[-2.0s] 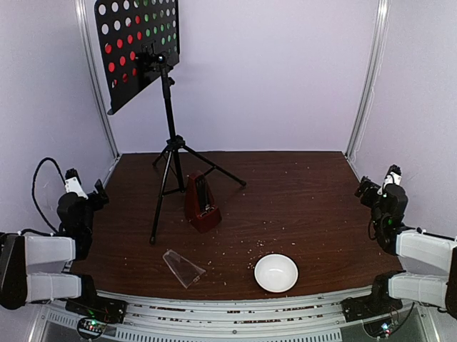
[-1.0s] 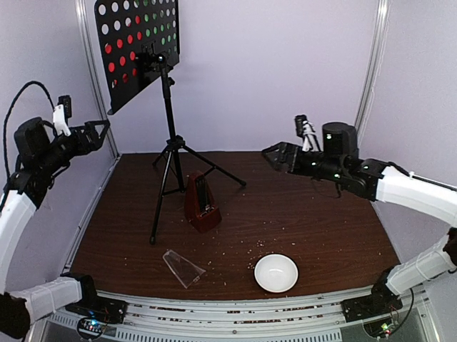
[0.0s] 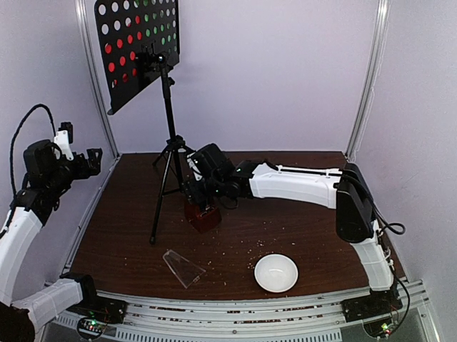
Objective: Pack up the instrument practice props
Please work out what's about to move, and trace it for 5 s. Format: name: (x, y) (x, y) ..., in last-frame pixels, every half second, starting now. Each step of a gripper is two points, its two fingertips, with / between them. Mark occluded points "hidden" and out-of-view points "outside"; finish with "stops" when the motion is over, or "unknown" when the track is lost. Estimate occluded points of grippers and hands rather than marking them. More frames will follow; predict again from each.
dark red metronome: (202, 204) (213, 209) (225, 234) (217, 248) (217, 249) (217, 249) (217, 249) (217, 249) (218, 248) (224, 243) (225, 243)
left gripper: (101, 149)/(90, 150) (104, 151)/(91, 150) (102, 151)/(90, 151) (104, 152)/(91, 152) (106, 156)/(95, 154) (115, 161)/(102, 157) (144, 193)/(131, 188) (179, 234)/(172, 228) (208, 235)/(206, 229) (218, 230)/(216, 224) (217, 214)/(207, 195)
right gripper: (197, 204)/(186, 189) (209, 211)/(198, 193) (222, 238)/(213, 222) (214, 255)/(207, 240) (212, 254)/(205, 222) (264, 257)/(250, 232) (261, 242)/(248, 220) (227, 246)/(237, 225) (225, 246)/(234, 224) (230, 245)/(242, 222) (226, 240)/(239, 215)

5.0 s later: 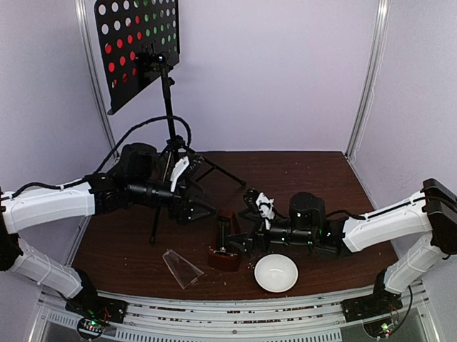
left gripper: (217, 212)/(206, 192) (217, 190)/(203, 170) (216, 192)/(201, 170) (216, 191)/(200, 170) (215, 191)/(199, 170) (215, 191)/(199, 170) (215, 191)/(199, 170) (215, 191)/(199, 170) (215, 191)/(199, 170) (215, 213)/(197, 193) (225, 238)/(208, 218)
right gripper: (226, 239)/(239, 214) (217, 234)/(228, 204) (217, 242)/(229, 214) (221, 238)/(233, 215) (224, 236)/(234, 216) (226, 234)/(235, 216) (228, 232)/(236, 215) (227, 230)/(236, 213) (227, 233)/(236, 212) (276, 229)/(273, 203) (316, 225)/(310, 196)

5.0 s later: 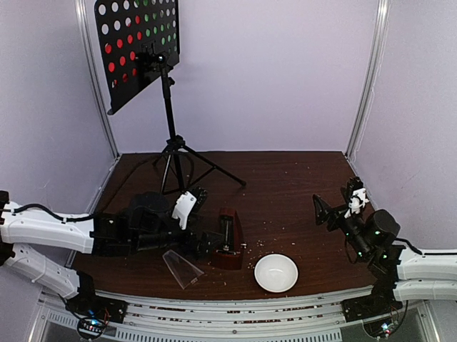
left gripper: (227, 241)/(211, 221) (230, 239)/(216, 222) (230, 235)/(219, 223) (229, 234)/(219, 224) (227, 236)/(218, 226) (218, 242)/(211, 234) (215, 253)/(211, 249) (222, 254)/(216, 248) (225, 252)/(217, 246) (198, 211)/(194, 208) (166, 184)/(159, 180)
right gripper: (318, 224)/(313, 195) (317, 225)/(313, 196) (316, 225)/(312, 197) (316, 226)/(311, 197) (315, 223)/(310, 194) (308, 210)/(302, 180) (267, 237)/(253, 219) (252, 245)/(243, 233) (245, 240)/(238, 226) (246, 233)/(233, 212) (193, 279)/(176, 256)

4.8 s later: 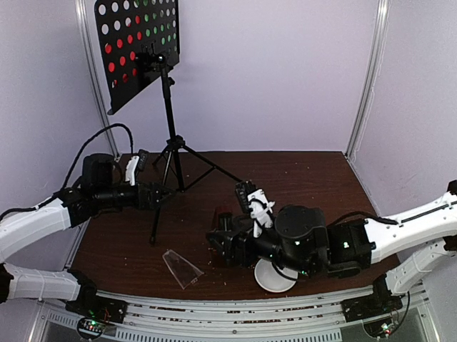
clear plastic metronome cover: (182, 269) hidden (182, 269) (182, 269) (182, 269) (182, 269) (187, 262) (212, 211) (228, 195) (242, 181) (241, 182)
left gripper: (176, 193)/(171, 190) (154, 172)/(143, 168) (144, 169)/(132, 166) (144, 169)/(132, 166) (144, 170)/(132, 167) (145, 170)/(133, 167) (143, 169)/(130, 166) (161, 175)/(142, 164) (196, 197)/(188, 186) (228, 217)/(229, 206) (236, 211)/(236, 205)
right gripper: (223, 259)/(206, 236) (155, 304)/(138, 281) (161, 277)/(153, 261) (167, 282)/(180, 269) (169, 283)/(182, 269) (173, 281)/(183, 268) (180, 270)/(186, 259) (208, 222)/(196, 201) (225, 197)/(218, 182) (240, 174)/(237, 165) (239, 174)/(236, 165)

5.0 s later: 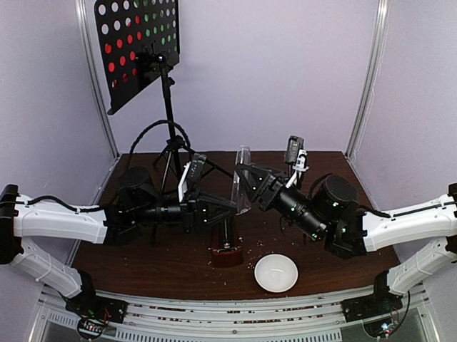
clear plastic metronome cover: (241, 182) (241, 181) (242, 187) (245, 195) (245, 195) (247, 196) (260, 198) (264, 206) (266, 207) (258, 226) (250, 232)
left gripper: (236, 211)/(236, 205) (237, 209)/(237, 204) (237, 214)/(237, 210) (236, 224)/(236, 221) (236, 225)/(236, 222) (233, 227)/(234, 217) (221, 236)/(219, 226) (217, 254)/(213, 249) (225, 258)/(217, 251) (222, 242)/(215, 236) (222, 221)/(215, 214)
right gripper: (239, 174)/(236, 165) (237, 180)/(233, 170) (245, 179)/(242, 171) (251, 176)/(250, 170) (242, 191)/(241, 186) (243, 194)/(241, 189) (257, 197)/(255, 192) (260, 205)/(258, 201) (262, 207)/(260, 202) (253, 229)/(250, 224) (244, 236)/(247, 230)

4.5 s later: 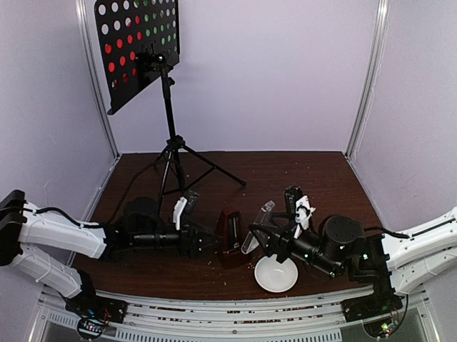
clear plastic metronome cover: (257, 228) (249, 233) (241, 237) (237, 239) (236, 239) (236, 238) (235, 236) stops
left gripper: (221, 241)/(215, 234) (223, 219)/(216, 213) (224, 197)/(216, 191) (224, 190)/(216, 183) (223, 192)/(215, 185) (223, 193)/(215, 186) (223, 194)/(215, 187) (223, 195)/(215, 188) (225, 198)/(218, 192) (231, 213)/(225, 207) (237, 225)/(232, 219)
right gripper: (252, 232)/(249, 226) (243, 236)/(247, 231) (234, 240)/(245, 235) (229, 242)/(244, 237) (228, 242)/(243, 237) (228, 241)/(243, 236) (226, 239)/(242, 234) (221, 244)/(243, 235) (236, 255)/(243, 237) (272, 250)/(266, 224) (303, 237)/(299, 209)

